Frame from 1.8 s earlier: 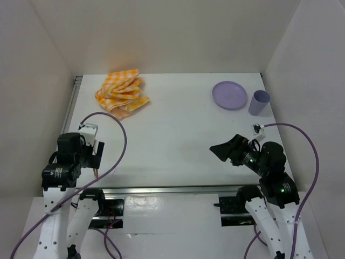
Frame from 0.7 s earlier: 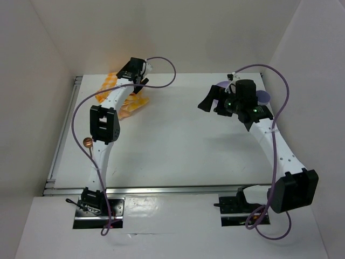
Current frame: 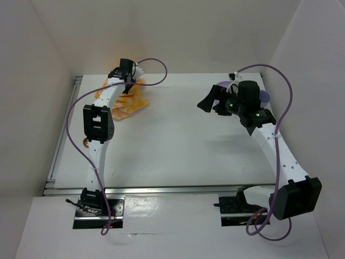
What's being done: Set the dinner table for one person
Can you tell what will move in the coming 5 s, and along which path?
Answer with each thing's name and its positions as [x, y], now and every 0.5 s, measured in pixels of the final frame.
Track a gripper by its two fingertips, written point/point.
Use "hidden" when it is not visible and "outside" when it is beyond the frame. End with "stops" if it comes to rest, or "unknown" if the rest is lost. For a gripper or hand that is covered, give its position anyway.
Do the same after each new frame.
orange checkered cloth: [122, 96] [138, 102] [144, 117] [144, 118] [143, 116] [140, 117] [144, 117] [156, 127] [163, 137] stops
robot's left gripper: [123, 90]/[123, 90] [140, 65]/[140, 65] [143, 91]/[143, 91] [142, 81]/[142, 81] [138, 84]/[138, 84] [136, 86]/[136, 86] [127, 86]/[127, 86] [125, 103]/[125, 103] [134, 114]/[134, 114] [134, 116]/[134, 116] [127, 119]/[133, 118]
robot's right gripper: [198, 105]/[212, 107] [202, 112]/[217, 115] [203, 120]/[218, 125] [192, 123]/[206, 128] [179, 126]/[192, 133] [176, 122]/[176, 123] [189, 106]/[189, 106] [209, 106]/[209, 106] [197, 100]/[197, 100] [185, 93]/[198, 94] [188, 131]/[203, 132]

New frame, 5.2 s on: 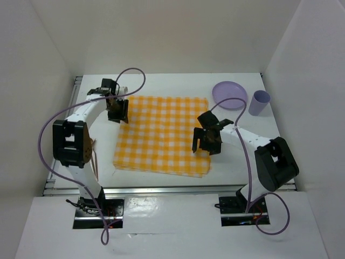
orange checkered cloth: [163, 135] [165, 134] [170, 134] stops
purple plate: [230, 95] [230, 95] [230, 95] [230, 95] [230, 95] [230, 95] [230, 95] [230, 95] [229, 95] [227, 93] [223, 92]
robot's left gripper: [121, 123]/[128, 123] [121, 141]/[128, 144] [127, 142]/[133, 145] [106, 120]/[118, 124] [91, 137]/[103, 139] [95, 137]/[106, 139] [97, 138]/[108, 140] stops
robot's right gripper: [194, 151]/[209, 154] [209, 156]/[209, 156] [214, 150]/[216, 151] [211, 130]/[228, 135] [213, 115]/[231, 119] [219, 107]/[224, 118] [220, 104]/[221, 115] [225, 102]/[224, 113] [225, 103]/[224, 108] [224, 106]/[224, 106] [226, 106]/[226, 106]

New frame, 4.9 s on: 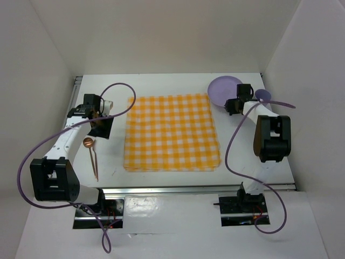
purple plate: [226, 91] [203, 94] [175, 119] [170, 134] [171, 137] stops
robot's left gripper: [97, 136]/[108, 138] [98, 135]/[108, 137] [96, 134]/[107, 136] [95, 136]/[106, 138] [95, 136]/[106, 138] [87, 136]/[99, 138] [79, 144]/[86, 144] [82, 154]/[86, 154] [86, 151]/[91, 151] [88, 155]/[92, 155] [90, 157]/[90, 157]
robot's right gripper: [226, 107]/[226, 107] [212, 108]/[212, 108] [187, 127]/[187, 127] [188, 142]/[188, 142] [185, 144]/[186, 144] [179, 133]/[195, 137] [174, 126]/[190, 129] [170, 122]/[186, 124] [163, 125]/[179, 127] stops

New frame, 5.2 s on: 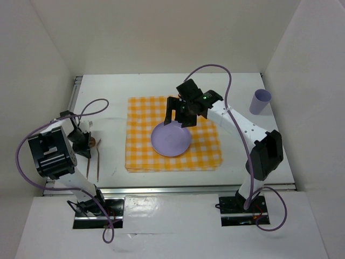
copper spoon: [89, 154] [86, 143] [85, 119] [93, 102] [101, 105] [102, 107] [130, 102] [166, 96] [201, 120] [199, 128] [201, 131]
robot's left gripper: [90, 157]/[90, 157] [88, 147]/[88, 147] [84, 120]/[84, 120] [95, 104]/[95, 104] [103, 108]/[103, 108] [104, 110]/[104, 110] [104, 110]/[104, 110] [100, 109]/[103, 108] [100, 115]/[102, 115] stops
robot's right gripper: [165, 124]/[181, 126] [170, 128]/[186, 131] [165, 132]/[180, 132] [124, 125]/[135, 121] [106, 129]/[115, 124] [99, 122]/[104, 119] [101, 123]/[102, 123] [158, 113]/[159, 113] [197, 135]/[197, 135] [195, 141]/[196, 141] [197, 141]/[198, 142]

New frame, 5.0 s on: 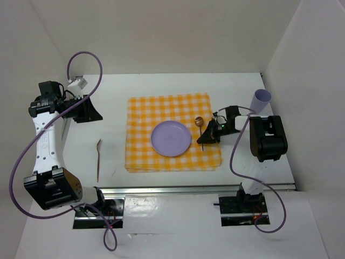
copper fork: [98, 158] [98, 158] [98, 158] [98, 158] [98, 158] [98, 158] [99, 159] [99, 155] [102, 139] [112, 121] [125, 120]
robot's left gripper: [99, 118]/[102, 118] [99, 118]/[102, 118] [99, 119]/[101, 118] [97, 120]/[100, 119] [89, 132]/[92, 132] [89, 150]/[97, 153] [96, 151]/[101, 152] [100, 155]/[100, 155] [106, 134]/[106, 134] [111, 110]/[111, 110] [127, 114]/[127, 114]
robot's right gripper: [197, 141]/[198, 142] [196, 140]/[200, 145] [198, 139]/[206, 146] [197, 140]/[205, 147] [204, 141]/[208, 143] [200, 137]/[207, 139] [200, 137]/[207, 139] [200, 137]/[208, 139] [197, 135]/[204, 137] [154, 134]/[163, 129] [129, 133]/[136, 129]

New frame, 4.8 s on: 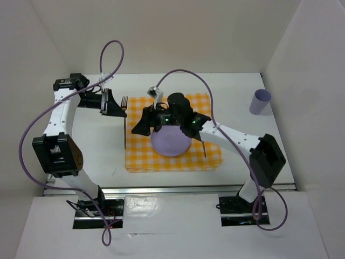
copper fork: [125, 119] [125, 121] [125, 122] [129, 128] [138, 136] [140, 138] [141, 138] stops
robot's left gripper: [127, 115]/[127, 115] [128, 117]/[128, 117] [128, 117]/[128, 117] [121, 121]/[124, 120] [100, 125]/[105, 125] [99, 127]/[105, 127] stops
robot's right gripper: [132, 130]/[140, 125] [125, 133]/[130, 131] [123, 131]/[124, 131] [124, 133]/[124, 133] [139, 146]/[139, 146] [139, 144]/[139, 144] [140, 145]/[142, 146] [139, 144]/[143, 146] [138, 140]/[144, 142] [156, 108]/[173, 109] [260, 91]/[272, 105]

